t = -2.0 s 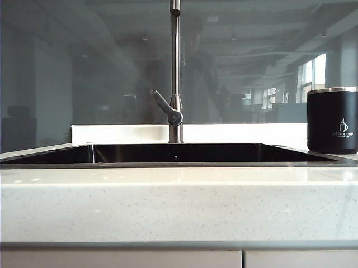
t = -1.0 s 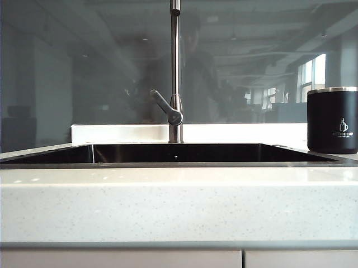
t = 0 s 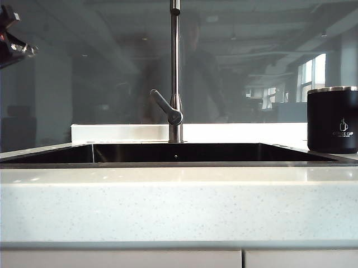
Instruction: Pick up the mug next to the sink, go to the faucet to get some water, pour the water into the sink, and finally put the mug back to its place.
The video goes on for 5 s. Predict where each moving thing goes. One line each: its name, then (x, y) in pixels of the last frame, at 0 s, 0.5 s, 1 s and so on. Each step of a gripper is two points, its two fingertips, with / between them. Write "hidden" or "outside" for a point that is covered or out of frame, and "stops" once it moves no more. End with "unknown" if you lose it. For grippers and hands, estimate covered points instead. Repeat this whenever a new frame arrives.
black mug: (334, 120) (334, 120) (339, 120) (320, 90) (232, 48) (192, 48) (185, 39) stops
robot's left gripper: (33, 51)/(37, 48) (46, 55)/(49, 53) (44, 64)/(48, 61) (72, 83)/(75, 81) (132, 82)/(144, 73) (147, 77)/(163, 73) (149, 85)/(163, 81) (155, 90)/(167, 86) (158, 91)/(167, 87) (157, 94)/(164, 87) (157, 95)/(162, 86)
robot's right gripper: outside outside outside outside (255, 47)/(256, 47) (210, 51)/(212, 51) (209, 37)/(210, 37) stops

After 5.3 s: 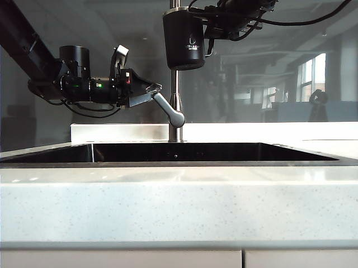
black mug: (185, 39) (185, 39) (185, 39) (186, 40) (186, 42) (189, 49) (197, 60) (229, 62) (240, 45) (238, 40) (250, 61)
robot's left gripper: (158, 95)/(162, 86) (154, 93)/(162, 87) (150, 96)/(160, 92) (150, 97)/(160, 93) (148, 99)/(160, 97) (143, 100)/(156, 98) (146, 99)/(158, 97) (146, 95)/(158, 93) stops
robot's right gripper: (209, 37)/(210, 37) (209, 37)/(210, 37) (209, 38)/(210, 38) (209, 38)/(210, 38) (209, 38)/(210, 39) (209, 39)/(210, 39) (215, 44)/(216, 43) (222, 41)/(222, 40) (224, 13)/(223, 12) (221, 15)/(221, 13) (270, 46)/(272, 46)

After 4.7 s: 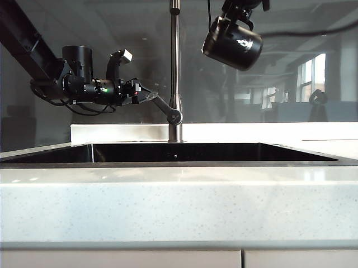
black mug: (233, 44) (262, 72) (299, 103) (319, 111) (322, 113) (321, 116) (319, 117) (319, 119) stops
robot's right gripper: (233, 19)/(234, 17) (287, 67)/(289, 67) (330, 98)/(332, 98) (350, 103)/(352, 103) (353, 105)/(355, 105) (352, 107)/(354, 107) (350, 109)/(352, 109) (349, 109)/(352, 110) (348, 111)/(354, 112) (350, 107)/outside outside

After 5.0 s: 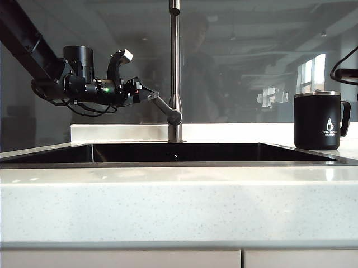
robot's right gripper: outside (357, 59)/(357, 59) (349, 49)/(349, 49) outside outside outside outside outside stops

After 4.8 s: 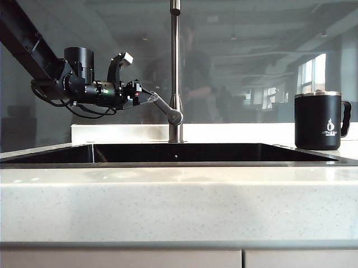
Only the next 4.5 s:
robot's left gripper: (147, 99)/(159, 96) (146, 99)/(158, 96) (139, 62)/(152, 58) (123, 1)/outside outside outside outside outside outside outside

